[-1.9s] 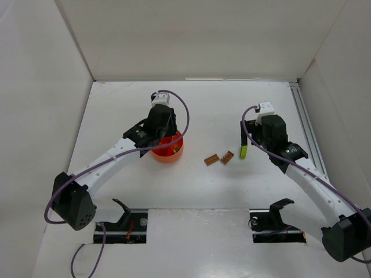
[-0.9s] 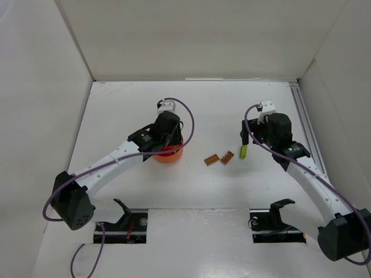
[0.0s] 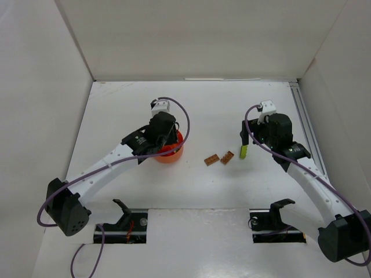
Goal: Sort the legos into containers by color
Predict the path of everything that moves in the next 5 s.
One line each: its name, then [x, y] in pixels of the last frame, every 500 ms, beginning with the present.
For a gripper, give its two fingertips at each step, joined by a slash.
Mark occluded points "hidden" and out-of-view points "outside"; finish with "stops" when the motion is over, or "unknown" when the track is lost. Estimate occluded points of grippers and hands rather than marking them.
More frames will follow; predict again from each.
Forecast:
robot's left gripper: [168, 134]/[175, 134] [159, 126]/[165, 124] [159, 126]/[165, 125] [159, 126]/[166, 125] [165, 127]/[172, 126] [174, 134]/[180, 134] [175, 137]/[181, 137] [174, 137]/[183, 138] [169, 131]/[191, 133] [163, 131]/[185, 133] [157, 132]/[180, 133]
robot's right gripper: [241, 133]/[260, 128] [241, 133]/[260, 128] [241, 133]/[260, 128] [241, 133]/[260, 128] [241, 133]/[260, 128] [240, 134]/[260, 129] [240, 134]/[259, 129] [240, 134]/[259, 129] [239, 141]/[257, 138] [241, 148]/[252, 147] [242, 143]/[246, 142]

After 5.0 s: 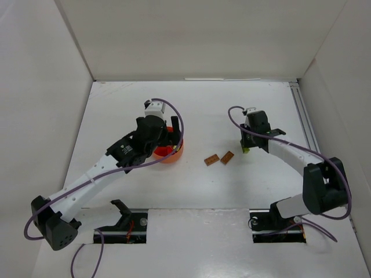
long lime green lego brick: [245, 146] [218, 143] [191, 139] [177, 135] [176, 129] [176, 130] [177, 133] [177, 134] [177, 135] [178, 139] hidden
robot's left gripper: [157, 132]/[180, 133] [143, 133]/[165, 127] [138, 140]/[160, 133] [137, 141]/[159, 135] [137, 141]/[159, 135] [137, 141]/[159, 135] [137, 141]/[159, 135] [137, 141]/[159, 135] [137, 141]/[160, 135] [146, 139]/[169, 137] [192, 150]/[208, 162]
robot's right gripper: [242, 143]/[246, 142] [189, 131]/[192, 129] [174, 135]/[178, 134] [178, 131]/[182, 131] [177, 126]/[181, 125] [177, 129]/[181, 127] [177, 135]/[180, 132] [174, 137]/[180, 132] [174, 137]/[181, 133] [186, 126]/[201, 120] [244, 123]/[264, 124]

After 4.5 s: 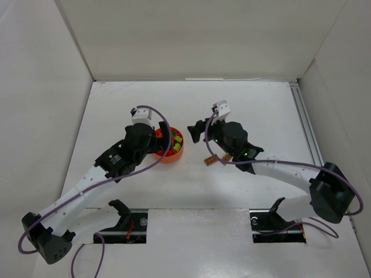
robot's left gripper: [149, 139]/[171, 138] [194, 151]/[209, 163] [209, 153]/[218, 165] [211, 154]/[215, 160] [210, 153]/[214, 157] [191, 122]/[197, 125] [165, 127]/[171, 128] [162, 128]/[168, 129] [158, 132]/[170, 132] [154, 123]/[175, 121] [157, 144]/[176, 141]
robot's right gripper: [189, 125]/[206, 118] [246, 123]/[266, 125] [254, 130]/[274, 132] [255, 131]/[274, 132] [255, 131]/[275, 132] [254, 131]/[274, 131] [251, 133]/[270, 133] [251, 132]/[270, 132] [250, 132]/[269, 132] [229, 143]/[247, 142] [220, 146]/[237, 152]

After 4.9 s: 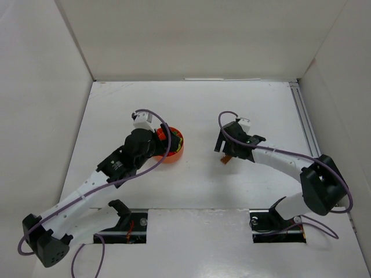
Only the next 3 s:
brown lego plate: [227, 158] [227, 158] [226, 158] [186, 135] [162, 123] [162, 130] [162, 136]
robot's left gripper: [159, 141]/[179, 138] [152, 147]/[172, 144] [151, 148]/[170, 145] [147, 150]/[166, 145] [140, 150]/[158, 143] stops
robot's right gripper: [219, 147]/[236, 152] [221, 149]/[234, 155] [224, 151]/[230, 153] [183, 122]/[188, 119] [155, 128]/[157, 121] [155, 132]/[156, 126] [157, 141]/[159, 131]

